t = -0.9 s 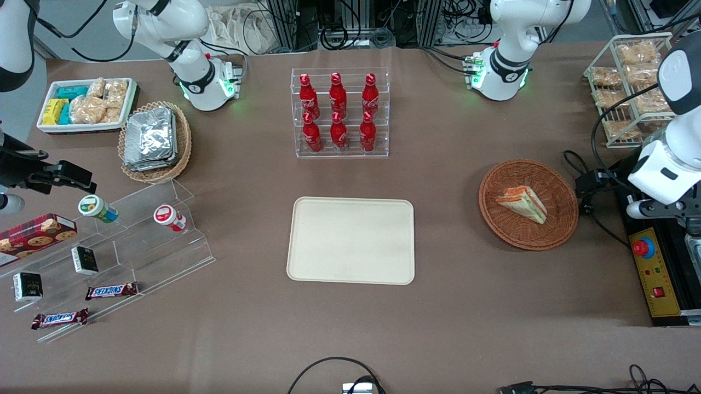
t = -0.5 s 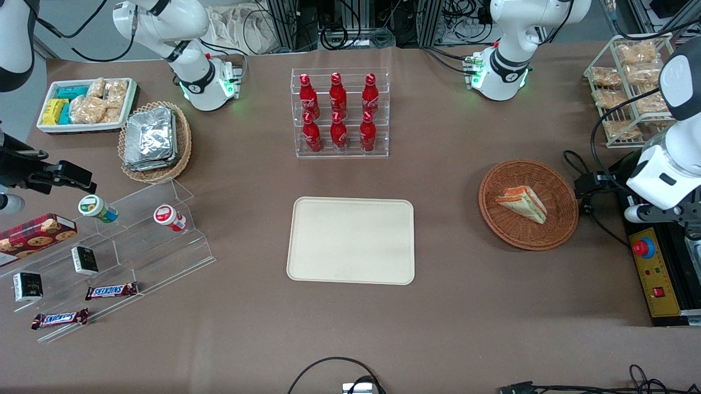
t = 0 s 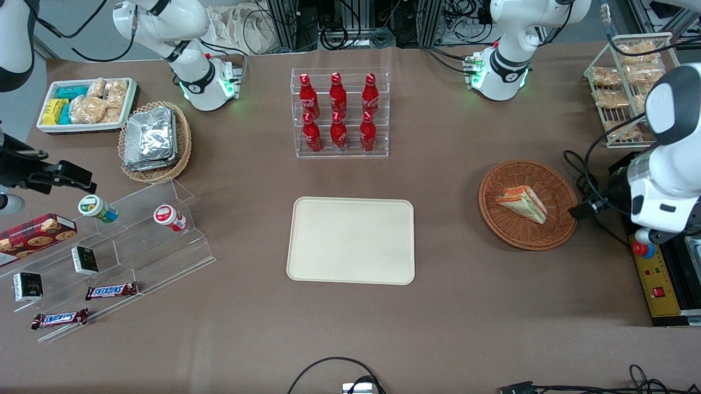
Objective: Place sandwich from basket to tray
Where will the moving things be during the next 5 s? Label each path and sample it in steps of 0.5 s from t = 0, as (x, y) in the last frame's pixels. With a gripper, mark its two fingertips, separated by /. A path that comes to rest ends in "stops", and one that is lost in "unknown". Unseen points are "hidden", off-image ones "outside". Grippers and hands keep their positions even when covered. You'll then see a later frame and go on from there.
wrapped triangular sandwich: (522, 202) (522, 202) (522, 202) (522, 202) (522, 202) (523, 203) (527, 205) (540, 212) (483, 235) (410, 250) (391, 243)
gripper: (574, 213)/(606, 194) (555, 237)/(566, 206) (530, 221)/(535, 190) (528, 211)/(531, 181) (523, 209)/(527, 181) (519, 207)/(524, 183) (522, 204)/(525, 193) (543, 206)/(545, 199) (482, 222)/(488, 218) (404, 241)/(411, 239) (391, 230)/(397, 229)

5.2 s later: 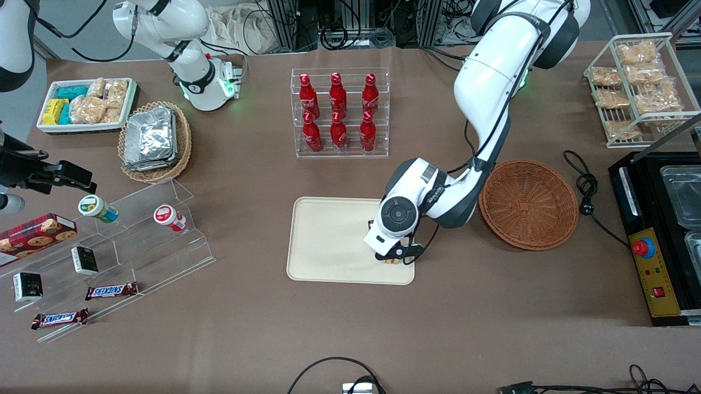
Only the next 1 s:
gripper: (388, 227)/(399, 225) (397, 231)/(429, 224) (455, 213)/(489, 201)

